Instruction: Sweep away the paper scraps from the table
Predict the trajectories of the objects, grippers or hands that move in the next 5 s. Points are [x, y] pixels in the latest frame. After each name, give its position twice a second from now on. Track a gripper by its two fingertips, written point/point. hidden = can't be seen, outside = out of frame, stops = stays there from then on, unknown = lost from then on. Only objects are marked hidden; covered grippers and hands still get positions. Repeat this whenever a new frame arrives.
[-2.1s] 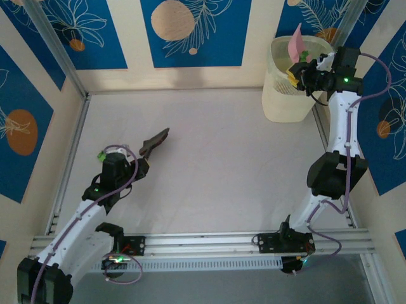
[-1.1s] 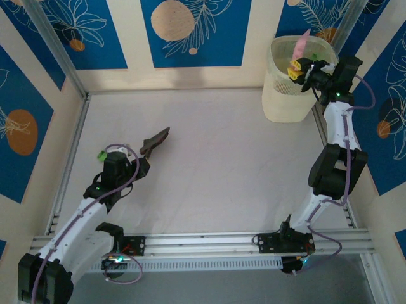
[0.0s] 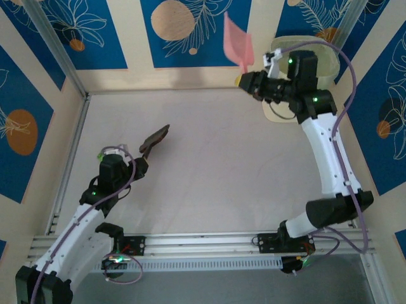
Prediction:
dark brown hand brush: [148, 148] [135, 144] [111, 137] [103, 142] [100, 148] [104, 152] [122, 154] [146, 153] [165, 155] [171, 156] [171, 155]
pink dustpan: [239, 46] [206, 110] [174, 155] [166, 176] [164, 185] [164, 186] [167, 181] [173, 174] [180, 167] [183, 165] [184, 163]
green paper scrap: [104, 156] [104, 156] hidden hidden hidden hidden hidden [151, 158] [173, 159] [181, 158] [183, 156]
robot's left gripper: [141, 163]/[145, 161] [132, 163]/[136, 161] [110, 154]/[115, 151] [101, 157]/[107, 154] [101, 157]/[106, 153] [108, 159]/[112, 155] [120, 163]/[124, 159] [140, 165]/[144, 162] [158, 166]/[162, 164] stops
robot's right gripper: [237, 82]/[240, 84] [217, 147]/[222, 146] [196, 179]/[200, 176] [190, 194]/[194, 190] [191, 201]/[193, 197] [190, 201]/[193, 197] [190, 201]/[193, 197] [195, 191]/[199, 188] [200, 187]/[204, 184] [202, 185]/[206, 183] [204, 184]/[208, 181]

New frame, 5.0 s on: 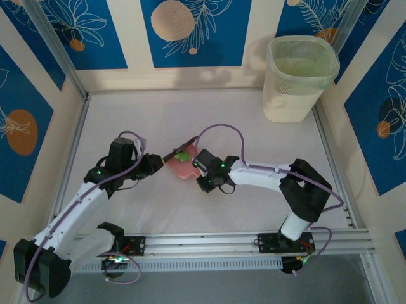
dark brown hand brush: [171, 155] [168, 147] [164, 138] [155, 147] [155, 151] [158, 150] stops
pink dustpan: [184, 163] [186, 157] [188, 153] [198, 134] [219, 103] [249, 76] [274, 60] [286, 52] [294, 47] [298, 46] [302, 46]
green paper scrap: [183, 156] [187, 151] [190, 148] [202, 134] [223, 107] [252, 81] [276, 66] [289, 61] [296, 57] hidden hidden
robot's left gripper: [160, 165]/[163, 163] [163, 157]/[167, 155] [154, 151]/[157, 150] [143, 163]/[148, 161] [146, 166]/[150, 164] [148, 165]/[152, 164] [149, 165]/[153, 163] stops
robot's right gripper: [204, 184]/[208, 181] [206, 180]/[210, 178] [206, 176]/[210, 174] [213, 167]/[218, 165] [222, 129]/[227, 129] [247, 103]/[252, 105] [266, 85]/[270, 88] [276, 78]/[279, 82] [288, 71]/[289, 75] [291, 65]/[290, 70] [295, 62]/[293, 67]

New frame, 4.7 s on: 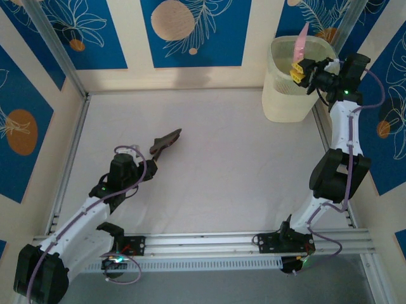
dark brown hand brush: [160, 149] [160, 149] [160, 149] [160, 149] [159, 149] [163, 149] [167, 148] [169, 148] [151, 148] [118, 156] [103, 175]
pink dustpan: [300, 46] [303, 46] [304, 47] [303, 47] [254, 55] [231, 95] [208, 135] [211, 137] [201, 144] [168, 167] [149, 189]
robot's left gripper: [151, 165]/[155, 163] [151, 164]/[155, 163] [151, 164]/[156, 163] [151, 164]/[156, 163] [150, 164]/[155, 163] [153, 164]/[158, 163] [158, 161]/[163, 160] [160, 164]/[165, 163] [147, 164]/[152, 163] [117, 173]/[122, 171] [95, 193]/[101, 189]
robot's right gripper: [293, 64]/[292, 70] [295, 62]/[293, 68] [298, 61]/[295, 66] [295, 63]/[293, 68] [250, 86]/[252, 89] [221, 138]/[225, 139] [218, 155]/[223, 154] [218, 157]/[223, 156] [215, 165]/[220, 163] [190, 182]/[193, 178] [178, 202]/[180, 197]

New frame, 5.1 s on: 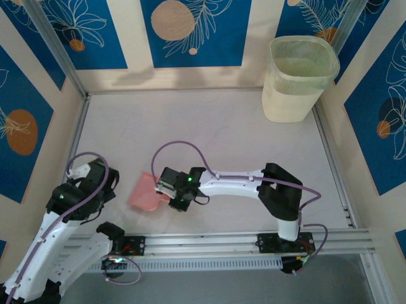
dark brown hand brush: [101, 179] [118, 178] [125, 179] [120, 182] [119, 188] [134, 188] [150, 177] [155, 156] [166, 151] [180, 158] [186, 158]
pink dustpan: [147, 193] [150, 195] [151, 196] [148, 197] [146, 198] [149, 194] [164, 178] [181, 153] [218, 135] [265, 122] [284, 84]
yellow paper scrap: hidden hidden hidden hidden [124, 187] hidden [161, 171] [179, 147] [218, 132] [270, 122] [289, 92]
robot's left gripper: [95, 193]/[101, 190] [114, 199]/[119, 195] [136, 190]/[140, 186] [131, 182]/[135, 178] [115, 204]/[120, 200] [133, 205]/[137, 201] [146, 197]/[149, 193] [149, 178]/[152, 174] [164, 165]/[167, 163] [172, 177]/[177, 177] [177, 176]/[181, 177]
robot's right gripper: [177, 204]/[179, 200] [179, 211]/[181, 206] [181, 207]/[183, 202] [175, 208]/[177, 204] [173, 210]/[176, 206] [173, 205]/[176, 201] [184, 194]/[187, 191] [195, 180]/[199, 177] [228, 161]/[232, 160] [261, 150]/[267, 152] [274, 112]/[279, 115]

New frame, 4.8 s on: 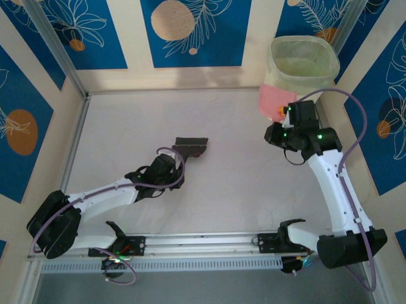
dark brown hand brush: [187, 158] [186, 158] [185, 158] [185, 158] [183, 158] [177, 158] [172, 156] [173, 152] stops
pink dustpan: [277, 105] [293, 53] [293, 37] [289, 35] [292, 33] [262, 39] [234, 91] [219, 138] [215, 142] stops
yellow paper scrap: [283, 111] [298, 65] hidden hidden hidden hidden hidden hidden hidden hidden hidden
robot's left gripper: [177, 176]/[182, 176] [175, 176]/[180, 177] [174, 177]/[179, 177] [174, 176]/[179, 177] [174, 176]/[179, 176] [168, 175]/[174, 176] [163, 173]/[169, 174] [167, 172]/[172, 173] [169, 171]/[174, 172] [169, 172]/[175, 173] [165, 175]/[178, 177]
robot's right gripper: [269, 135]/[274, 137] [279, 78]/[283, 82] [284, 58]/[284, 64] [283, 49]/[281, 55] [283, 50]/[281, 56] [262, 52]/[263, 57] [230, 124]/[235, 125] [227, 161]/[232, 160] [219, 165]/[223, 164] [217, 164]/[222, 164] [214, 165]/[224, 165]

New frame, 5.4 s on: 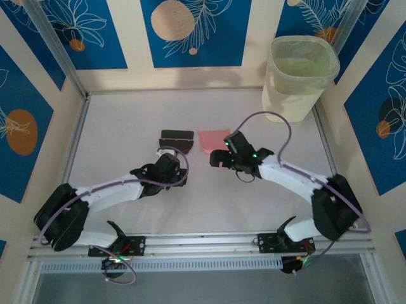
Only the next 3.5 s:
robot's left gripper: [159, 171]/[182, 173] [141, 166]/[164, 163] [119, 156]/[142, 144] [88, 162]/[106, 145] [95, 162]/[117, 153] [108, 150]/[130, 146] [116, 143]/[138, 142] [118, 143]/[140, 143]
robot's right gripper: [215, 159]/[236, 160] [261, 152]/[280, 163] [278, 146]/[297, 157] [267, 141]/[287, 145] [259, 140]/[279, 140] [253, 143]/[273, 141] [256, 140]/[276, 138] [256, 141]/[276, 139]

